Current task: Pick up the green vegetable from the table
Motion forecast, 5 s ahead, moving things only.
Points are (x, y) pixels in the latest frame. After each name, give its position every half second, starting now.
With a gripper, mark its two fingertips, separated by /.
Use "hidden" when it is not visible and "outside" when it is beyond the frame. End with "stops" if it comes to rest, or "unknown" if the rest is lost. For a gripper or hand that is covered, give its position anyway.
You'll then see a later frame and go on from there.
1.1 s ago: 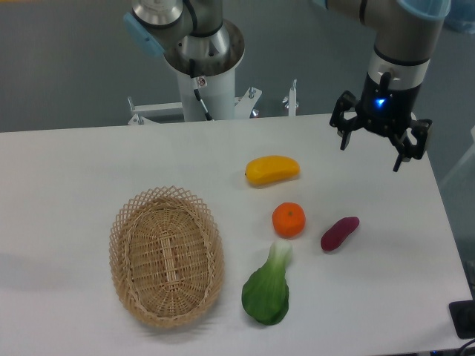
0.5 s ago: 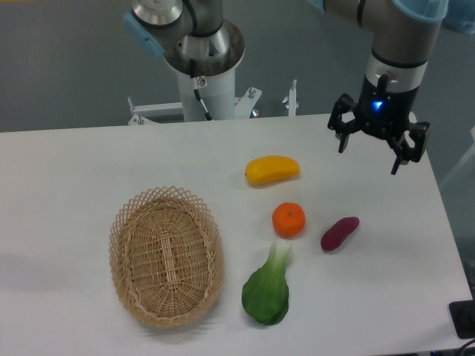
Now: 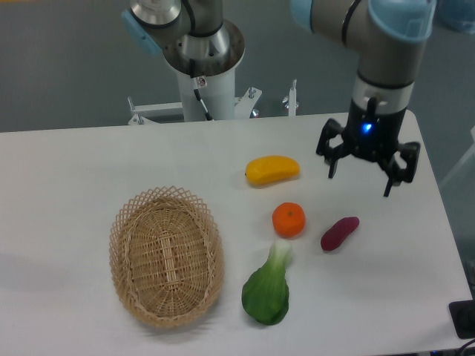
green bok choy: (267, 289) (267, 289) (267, 289) (267, 289) (267, 289) (267, 289) (269, 291) (279, 294) (297, 285) (316, 267) (331, 256)
gripper: (386, 192)/(335, 176) (332, 226)/(288, 210) (310, 247)/(271, 229) (302, 254)/(265, 237) (296, 259)/(260, 243) (295, 259)/(260, 243) (286, 258)/(271, 251) (294, 261)/(281, 255) (305, 260)/(291, 255) (325, 228)/(309, 225) (350, 218)/(333, 215)

